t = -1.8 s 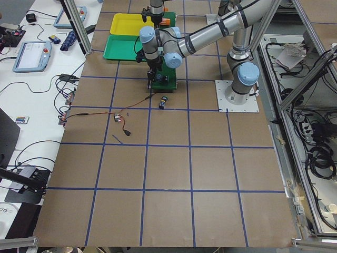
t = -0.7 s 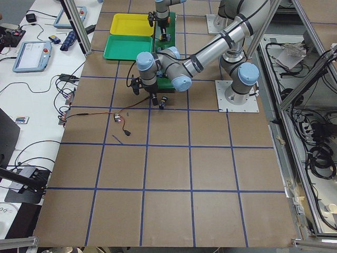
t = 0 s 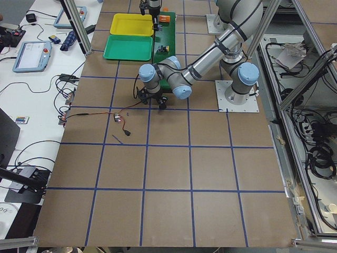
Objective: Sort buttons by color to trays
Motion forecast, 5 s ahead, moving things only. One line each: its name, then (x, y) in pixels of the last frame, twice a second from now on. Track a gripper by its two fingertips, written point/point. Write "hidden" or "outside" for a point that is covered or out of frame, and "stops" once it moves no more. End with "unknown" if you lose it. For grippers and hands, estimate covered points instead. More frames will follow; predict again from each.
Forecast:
green push button: (163, 102) (164, 102) (165, 102) (158, 105) (156, 91) (155, 78) (160, 80) (162, 80) (162, 79) (162, 77) (162, 75)
yellow push button: (158, 27) (150, 23) (142, 20) (140, 26) stops
robot's left gripper: (164, 108)/(158, 98) (164, 109)/(159, 101) (160, 110)/(158, 106) (150, 110)/(150, 106) (144, 91)/(145, 87) (148, 80)/(150, 76) (153, 82)/(155, 78) (155, 82)/(157, 78) (155, 83)/(158, 74) (152, 76)/(157, 65) (158, 65)/(160, 53)
robot's right gripper: (156, 32)/(155, 29) (145, 20)/(144, 17) (139, 24)/(138, 21) (139, 25)/(138, 20) (141, 26)/(140, 19) (149, 31)/(149, 24) (161, 38)/(161, 33) (163, 40)/(163, 34) (163, 40)/(163, 35) (159, 38)/(159, 34) (152, 30)/(151, 26)

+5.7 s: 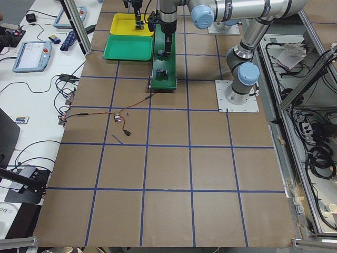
green push button: (162, 73) (162, 71) (162, 69) (162, 67) (162, 65) (162, 64) (163, 62) (163, 60) (163, 59) (163, 57) (163, 56)
green push button: (163, 53) (163, 52) (163, 50) (163, 49) (163, 48) (163, 46) (163, 45) (163, 44) (158, 41) (149, 38) (141, 35)
yellow push button: (141, 23) (139, 26) (138, 28) stops
orange cylinder: hidden hidden hidden hidden hidden hidden (139, 2) (132, 0) (129, 0) (127, 0) (126, 0)
robot's right gripper: (139, 23)/(138, 20) (137, 28)/(136, 24) (135, 29)/(134, 23) (138, 32)/(137, 25) (149, 35)/(149, 28) (156, 43)/(158, 36) (163, 48)/(164, 40) (162, 48)/(163, 43) (158, 44)/(158, 41) (145, 34)/(145, 31) (138, 38)/(139, 34)

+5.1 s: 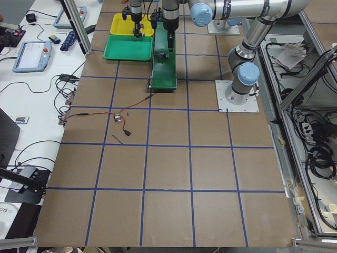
green push button: (163, 55) (163, 54) (163, 53) (163, 51) (163, 50) (163, 48) (161, 46) (152, 39) (142, 31) (138, 31) (134, 32)
robot's right gripper: (138, 38)/(138, 35) (138, 40)/(138, 33) (144, 44)/(146, 37) (157, 47)/(159, 39) (164, 51)/(166, 43) (162, 53)/(163, 47) (159, 50)/(160, 47) (152, 43)/(153, 40) (139, 34)/(140, 32) (134, 34)/(134, 31) (132, 36)/(132, 33)

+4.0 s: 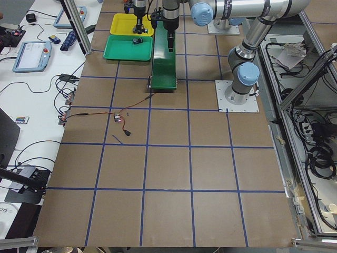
green push button: (142, 31) (138, 31) (134, 32) (133, 35) (132, 39) (131, 42) (132, 47) (132, 50) stops
robot's right gripper: (140, 34)/(141, 32) (134, 34)/(134, 31) (132, 36)/(132, 33) (127, 36)/(128, 33) (125, 37)/(125, 34) (127, 44)/(128, 41) (128, 48)/(130, 44) (127, 38)/(130, 32) (139, 19)/(141, 12) (160, 4)/outside outside

